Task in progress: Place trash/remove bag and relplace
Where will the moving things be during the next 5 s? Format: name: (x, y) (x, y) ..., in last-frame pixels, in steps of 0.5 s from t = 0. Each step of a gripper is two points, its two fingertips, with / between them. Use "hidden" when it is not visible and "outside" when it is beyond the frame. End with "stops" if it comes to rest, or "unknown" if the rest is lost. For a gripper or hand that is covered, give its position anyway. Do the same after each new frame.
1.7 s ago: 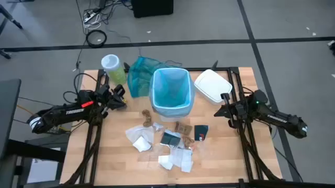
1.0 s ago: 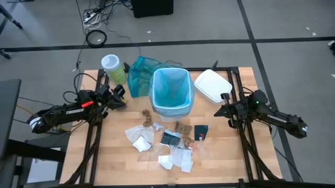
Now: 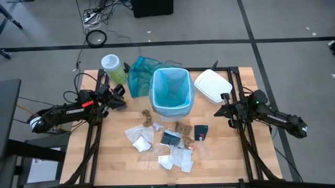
crumpled brown paper: (147, 118) (147, 118) (147, 118) (147, 118) (147, 118) (147, 118) (147, 118) (147, 118) (147, 118) (148, 113) (150, 96)
robot's left gripper: (126, 103)/(125, 104) (127, 96)/(126, 97) (124, 82)/(124, 83) (120, 71)/(119, 72) (125, 58)/(125, 59) (132, 91)/(132, 92) (142, 108)/(143, 110) (145, 108)/(146, 112) (145, 113)/(145, 117) (145, 111)/(145, 112) (145, 91)/(145, 91)
robot's right gripper: (218, 112)/(218, 112) (218, 112)/(218, 112) (218, 111)/(218, 111) (243, 81)/(243, 81) (221, 84)/(221, 84) (211, 112)/(211, 112) (211, 119)/(212, 115) (212, 120)/(214, 114) (212, 120)/(214, 114) (211, 116)/(214, 111) (208, 113)/(212, 108)

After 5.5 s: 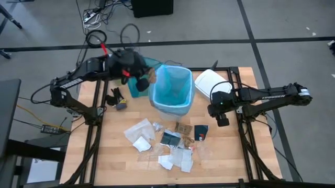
crumpled brown paper: (152, 76) (160, 84) (169, 91) (174, 96) stops
translucent white plastic bag: (140, 131) (140, 131) (140, 131) (140, 131) (140, 131) (140, 131) (141, 132) (142, 132) (139, 128) (143, 108) (160, 92)
folded white paper: (142, 144) (142, 144) (142, 144) (142, 144) (142, 144) (142, 144) (142, 144) (142, 145) (141, 140) (139, 136) (139, 135)
robot's left gripper: (151, 67)/(151, 68) (168, 77)/(168, 80) (162, 71)/(163, 78) (134, 95)/(137, 100) (135, 115)/(138, 119) (141, 124)/(144, 128) (142, 124)/(144, 129) (145, 132)/(145, 132) (142, 126)/(142, 126) (144, 103)/(144, 104) (156, 80)/(156, 80)

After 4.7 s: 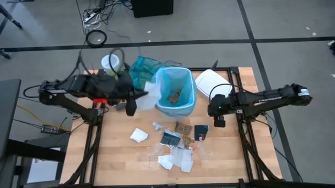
translucent white plastic bag: (148, 96) (169, 89) (179, 96) (174, 100) (173, 101) stops
dark packaging piece with red mark: (201, 133) (201, 133) (201, 133) (201, 133) (201, 133) (201, 133) (199, 132) (204, 125) (191, 92) (180, 88) (174, 97)
robot's left gripper: (148, 91)/(148, 92) (166, 85)/(166, 85) (175, 87)/(176, 92) (146, 91)/(147, 97) (139, 96)/(140, 102) (139, 99)/(141, 104) (139, 101)/(140, 106) (137, 101)/(139, 106) (137, 98)/(139, 103) (137, 96)/(139, 101) (139, 101)/(141, 106)
robot's right gripper: (208, 112)/(212, 108) (206, 116)/(210, 112) (204, 118)/(208, 113) (205, 127)/(207, 121) (205, 133)/(206, 126) (202, 135)/(203, 127) (202, 130)/(202, 130) (206, 117)/(206, 117) (205, 73)/(205, 73) (181, 77)/(181, 77) (186, 81)/(187, 73)

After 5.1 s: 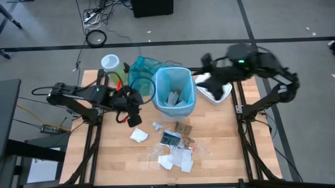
folded white paper: (139, 135) (139, 135) (139, 135) (140, 136) (141, 138) (141, 143) (140, 142) (141, 141) (150, 115) (166, 96) (179, 95)
robot's left gripper: (139, 105)/(141, 110) (142, 132)/(142, 137) (147, 131)/(147, 136) (148, 133)/(148, 137) (150, 137)/(150, 140) (149, 138)/(149, 138) (149, 137)/(149, 137) (143, 139)/(143, 139) (159, 99)/(159, 99) (170, 76)/(170, 76) (176, 79)/(177, 83)
robot's right gripper: (195, 81)/(195, 72) (227, 76)/(229, 68) (223, 79)/(225, 70) (222, 80)/(223, 71) (222, 80)/(223, 72) (222, 80)/(223, 72) (222, 81)/(223, 72) (222, 81)/(223, 72) (222, 81)/(223, 72) (221, 81)/(222, 72) (218, 81)/(220, 72)

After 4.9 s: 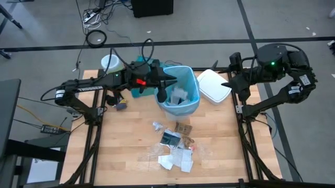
clear plastic wrapper: (205, 150) (205, 150) (205, 150) (205, 150) (205, 149) (207, 146) (209, 144) (203, 97) (186, 81) (178, 89) (178, 96)
robot's left gripper: (176, 79)/(177, 82) (159, 81)/(159, 87) (138, 84)/(138, 90) (138, 90)/(138, 95) (138, 91)/(138, 96) (138, 90)/(138, 95) (138, 90)/(138, 95) (138, 87)/(138, 93) (138, 86)/(138, 91) (138, 86)/(138, 91) (147, 109)/(147, 114)
robot's right gripper: (219, 81)/(220, 71) (208, 111)/(208, 102) (202, 146)/(201, 139) (202, 149)/(202, 143) (200, 152)/(201, 146) (204, 148)/(204, 148) (209, 139)/(209, 139) (207, 80)/(207, 80) (185, 73)/(185, 73) (178, 82)/(179, 77) (202, 71)/(204, 62)

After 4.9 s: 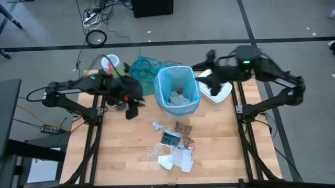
small crumpled white wrapper: (158, 126) (158, 126) (158, 126) (158, 126) (158, 126) (158, 126) (158, 126) (158, 127) (158, 126) (155, 122) (152, 118)
robot's left gripper: (145, 102)/(145, 107) (150, 123)/(150, 127) (151, 119)/(152, 122) (154, 120)/(155, 123) (155, 120)/(156, 124) (156, 119)/(158, 123) (157, 119)/(159, 122) (157, 121)/(158, 125) (158, 123)/(158, 123) (164, 119)/(164, 119) (152, 114)/(152, 114)
robot's right gripper: (194, 75)/(196, 65) (217, 67)/(220, 58) (216, 67)/(219, 59) (216, 67)/(219, 59) (216, 67)/(218, 59) (216, 67)/(218, 59) (216, 67)/(218, 59) stops

